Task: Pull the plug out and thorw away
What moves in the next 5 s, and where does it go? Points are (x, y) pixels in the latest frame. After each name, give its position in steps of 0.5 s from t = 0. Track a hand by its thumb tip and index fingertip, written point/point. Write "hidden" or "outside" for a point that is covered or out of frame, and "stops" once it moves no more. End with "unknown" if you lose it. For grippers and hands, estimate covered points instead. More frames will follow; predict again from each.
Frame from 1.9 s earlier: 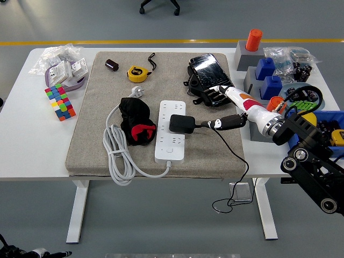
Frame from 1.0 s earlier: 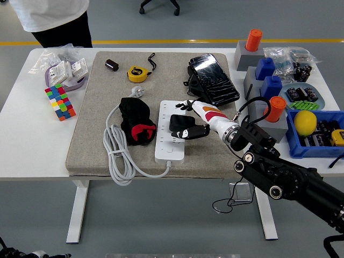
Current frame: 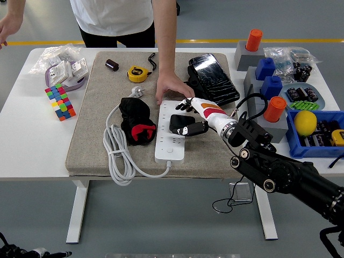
black power adapter plug: (182, 124) (182, 125) (178, 124) (176, 124) (175, 117) (187, 115) (207, 126) (212, 137) stops
right robot hand: (173, 131)/(176, 108) (181, 135)/(181, 114) (180, 133)/(177, 114) (178, 134)/(175, 115) (177, 127)/(176, 109) (187, 125)/(188, 107) (200, 130)/(203, 111) (191, 130)/(196, 109) (182, 145)/(183, 119) (181, 175)/(169, 155) (173, 170)/(160, 152)
human hand on the left: (7, 45)/(1, 49) (6, 48)/(0, 52) (5, 51)/(0, 54) (2, 54)/(0, 57) (10, 59)/(7, 63) (14, 66)/(12, 69) (13, 73)/(11, 74) stops
human hand on the right: (159, 104)/(190, 101) (156, 109)/(188, 105) (157, 111)/(188, 105) (156, 111)/(186, 106) (156, 111)/(185, 107) (156, 111)/(186, 109) (157, 110)/(187, 112) stops

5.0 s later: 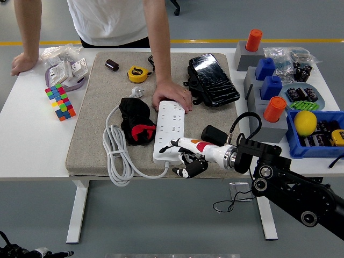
right robot hand: (173, 170)/(160, 152) (177, 172)/(164, 154) (177, 167)/(166, 148) (178, 170)/(166, 151) (174, 164)/(161, 143) (167, 137)/(154, 108) (205, 116)/(213, 74) (245, 97)/(255, 68) (268, 91)/(278, 69) (275, 87)/(283, 65) (277, 82)/(285, 59)
left robot hand: (62, 257)/(74, 253) (62, 257)/(73, 252) (62, 257)/(73, 253) (62, 257)/(73, 252) (62, 257)/(74, 252) (63, 257)/(74, 252) (63, 257)/(74, 253) (63, 257)/(74, 251) (63, 256)/(75, 250) (63, 253)/(75, 246) (63, 249)/(74, 239)
human hand on the right: (157, 111)/(187, 112) (157, 111)/(187, 112) (157, 111)/(187, 112) (157, 111)/(187, 112) (157, 111)/(187, 112) (156, 110)/(187, 109) (133, 20)/(142, 20) outside outside outside outside

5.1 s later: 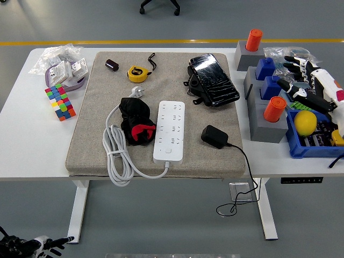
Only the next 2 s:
right robot hand: (278, 81)/(285, 58) (285, 78)/(293, 53) (291, 77)/(301, 50) (298, 74)/(309, 47) (302, 72)/(314, 45)

